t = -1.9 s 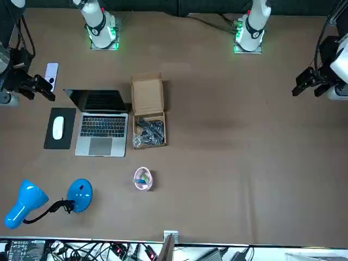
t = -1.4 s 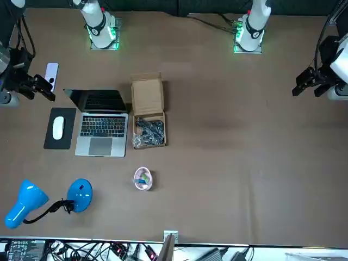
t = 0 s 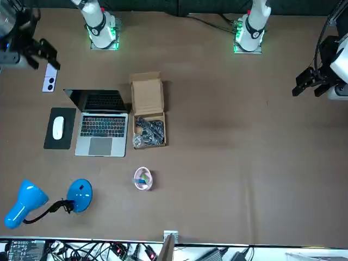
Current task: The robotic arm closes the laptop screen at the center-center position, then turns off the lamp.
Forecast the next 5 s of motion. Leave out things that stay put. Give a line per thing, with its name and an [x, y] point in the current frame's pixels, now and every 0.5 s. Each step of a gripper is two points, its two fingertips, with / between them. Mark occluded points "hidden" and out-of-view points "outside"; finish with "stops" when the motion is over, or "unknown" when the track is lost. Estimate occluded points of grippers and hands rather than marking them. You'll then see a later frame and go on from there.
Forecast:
silver laptop: [100, 123] [100, 123] [100, 123] [100, 123] [100, 123] [100, 123] [100, 123] [100, 123] [100, 126] [100, 132] [101, 135]
left gripper: [59, 69]/[36, 68] [69, 59]/[48, 58] [79, 49]/[60, 47] [79, 53]/[62, 51] [83, 60]/[67, 58] [89, 70]/[75, 69] [94, 79]/[80, 78] [96, 87]/[83, 86] [96, 96]/[82, 95] [95, 114]/[80, 113] [96, 135]/[81, 133]

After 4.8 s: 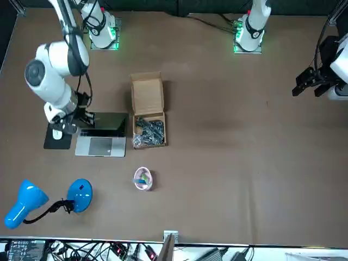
left gripper: [94, 127]/[79, 125] [98, 142]/[84, 141] [99, 148]/[85, 146] [94, 152]/[79, 149] [90, 156]/[75, 152] [87, 158]/[71, 154] [86, 162]/[72, 156] [88, 168]/[80, 162] [91, 173]/[88, 171] [90, 178]/[88, 177] [87, 183]/[85, 182]

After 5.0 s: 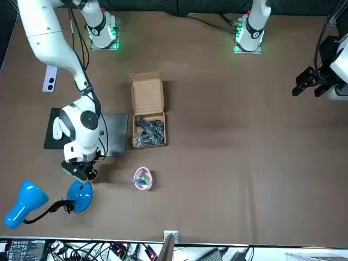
left gripper: [87, 183]/[85, 182] [87, 184]/[85, 183] [86, 186]/[85, 185] [86, 189]/[84, 188] [85, 190]/[84, 189] [85, 190]/[84, 190] [85, 191]/[84, 190] [85, 192]/[83, 191] [85, 192]/[83, 192] stops

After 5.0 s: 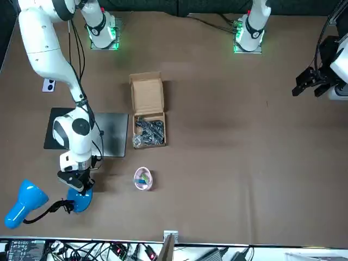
left gripper: [84, 195]/[83, 194] [83, 195]/[82, 195] [80, 200]/[78, 198] [75, 198]/[72, 196] [83, 184]/[77, 180] [93, 166]/[83, 162] [104, 149]/[89, 143] [94, 129]/[77, 124] [80, 109]/[61, 105] [66, 89]/[45, 87] [62, 87]/[40, 86]

